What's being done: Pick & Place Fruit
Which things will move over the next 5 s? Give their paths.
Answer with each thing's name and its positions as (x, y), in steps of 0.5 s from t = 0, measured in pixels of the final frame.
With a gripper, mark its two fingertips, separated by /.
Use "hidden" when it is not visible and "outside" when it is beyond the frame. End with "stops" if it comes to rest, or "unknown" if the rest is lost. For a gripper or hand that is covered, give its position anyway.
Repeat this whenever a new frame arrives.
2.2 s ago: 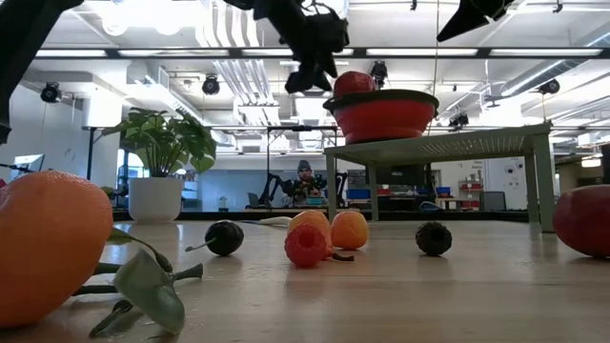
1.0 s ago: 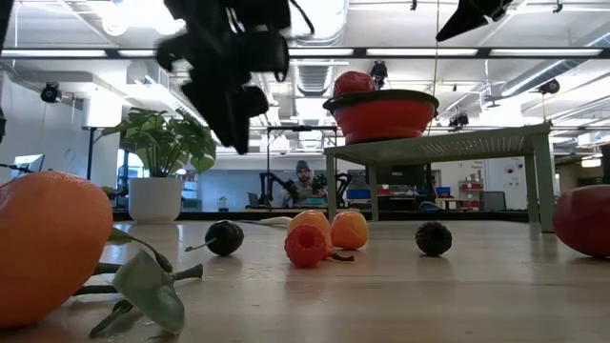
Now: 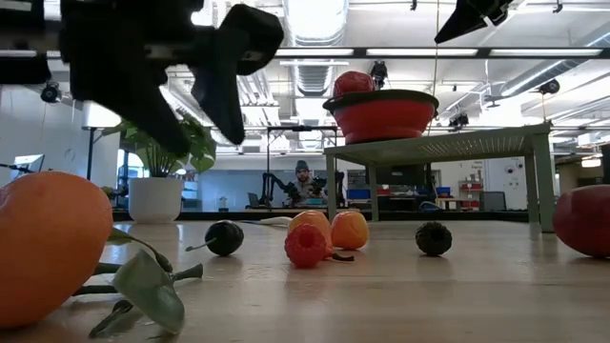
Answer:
dark cherry with stem: (224, 237) (224, 237) (224, 237) (212, 238) (207, 224) (244, 150) (296, 79) (346, 22) hidden hidden hidden
robot's left gripper: (238, 134)/(188, 143) (224, 188)/(169, 205) (211, 238)/(168, 254) (216, 245)/(190, 255) (215, 247)/(213, 247) (257, 169)/(257, 169) (330, 49)/(330, 49) outside outside outside outside

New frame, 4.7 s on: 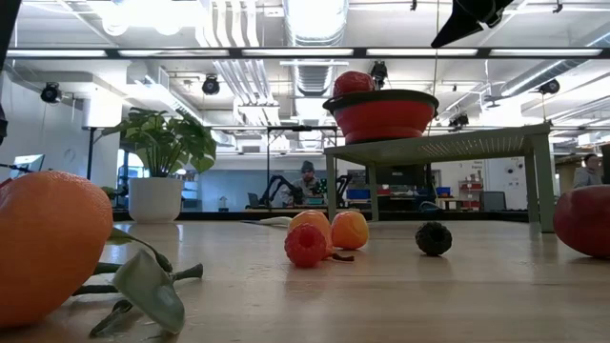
dark cherry with stem: hidden hidden (391, 25) (384, 29) (372, 54) hidden hidden hidden hidden hidden hidden
robot's left gripper: outside outside outside (392, 11)/(392, 11) (380, 38)/(380, 38) (384, 52)/(385, 51) (380, 38)/(383, 37) (374, 17)/(375, 15) outside outside outside
robot's right gripper: (432, 48)/(432, 48) (431, 46)/(431, 46) (444, 33)/(444, 33) (450, 27)/(450, 27) (446, 31)/(446, 31) stops

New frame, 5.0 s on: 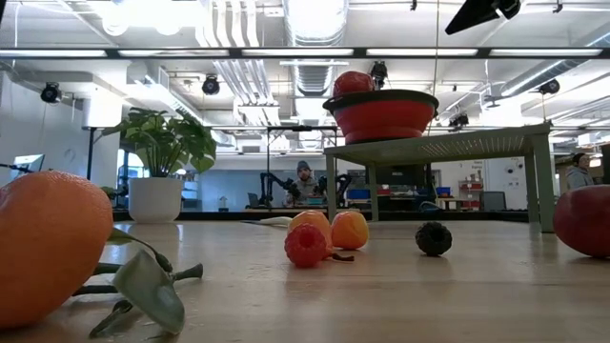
orange with leaves: (48, 251) (48, 251) (48, 251) (48, 251) (48, 251) (45, 251) (39, 250) (40, 246) (252, 138) (356, 43) (368, 53)
robot's left gripper: outside (311, 1)/outside (203, 4)/outside (152, 78)/(9, 22) (129, 151)/outside (114, 212)/outside (72, 213)/outside (76, 208)/outside (252, 118)/(220, 128) (345, 26)/(341, 43) (358, 36)/(356, 51)
robot's right gripper: (446, 33)/(446, 33) (446, 34)/(446, 34) (451, 41)/(451, 41) (451, 45)/(451, 45) (452, 54)/(452, 54) (451, 53)/(451, 53) (451, 53)/(451, 53) (451, 53)/(451, 53) (436, 41)/(436, 41) outside outside/(395, 17)

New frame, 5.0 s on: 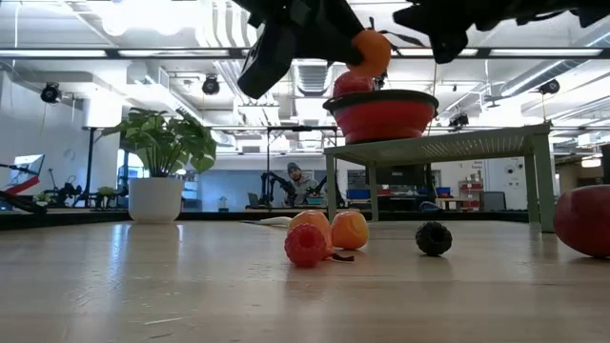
orange with leaves: (368, 53) (374, 41) (380, 30) (379, 37) (377, 46) (384, 45) (384, 65) (384, 85) hidden hidden hidden
robot's left gripper: (358, 36)/(356, 51) (365, 22)/(362, 38) (370, 14)/(368, 30) (370, 14)/(367, 36) (371, 4)/(366, 45) (366, 3)/(363, 47) (366, 4)/(364, 46) (366, 5)/(366, 46) (366, 8)/(365, 48) (365, 14)/(365, 53) (365, 14)/(365, 53)
robot's right gripper: outside/(395, 17) outside/(377, 15) (378, 1)/(376, 9) (377, 6)/(377, 6) (378, 8)/(378, 8) (386, 10)/(386, 10) (390, 35)/(390, 35) (386, 39)/(386, 39) (380, 77)/(380, 77) (379, 80)/(380, 81) (383, 58)/(388, 61)

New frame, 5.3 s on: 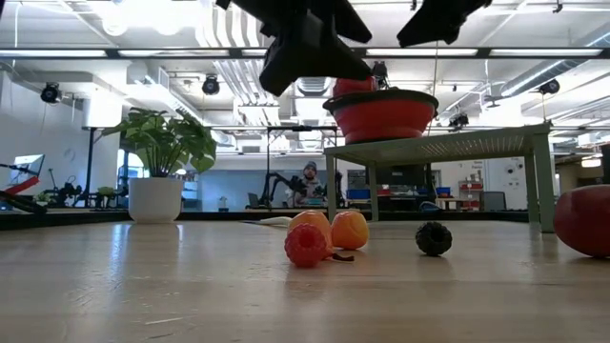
dark red pear: (591, 221) (591, 221) (591, 221) (591, 221) (591, 221) (591, 221) (591, 221) (590, 221) (585, 215) (552, 172) (483, 72)
robot's left gripper: (361, 34)/(363, 68) (357, 102)/(339, 106) (316, 136)/(270, 128) (318, 188)/(266, 204) (315, 193)/(264, 217) (323, 181)/(281, 208) (324, 110)/(297, 125) outside outside outside outside
robot's right gripper: (396, 39)/(399, 45) (411, 22)/(408, 29) (414, 24)/(411, 32) (418, 26)/(415, 33) (497, 53)/(486, 66) (584, 84)/(558, 104) outside/(593, 176) outside/(582, 202) (596, 241)/(574, 226) (537, 190)/(525, 182) (477, 63)/(471, 75)

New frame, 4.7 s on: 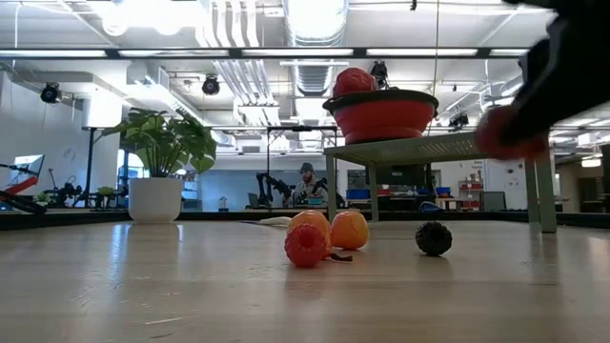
dark red pear: (510, 132) (465, 31) (438, 20) (415, 40) (402, 64) (400, 81) (399, 92) stops
robot's left gripper: outside outside outside outside outside outside outside outside outside (287, 10)/outside (289, 5)/outside
robot's right gripper: (501, 145)/(493, 143) (459, 30)/(455, 45) (428, 19)/(431, 30) (402, 40)/(410, 48) (389, 63)/(398, 70) (382, 80)/(391, 86) (375, 89)/(386, 95) (380, 71)/(392, 81) (394, 31)/(395, 45) outside/(439, 20) (513, 76)/(473, 98)

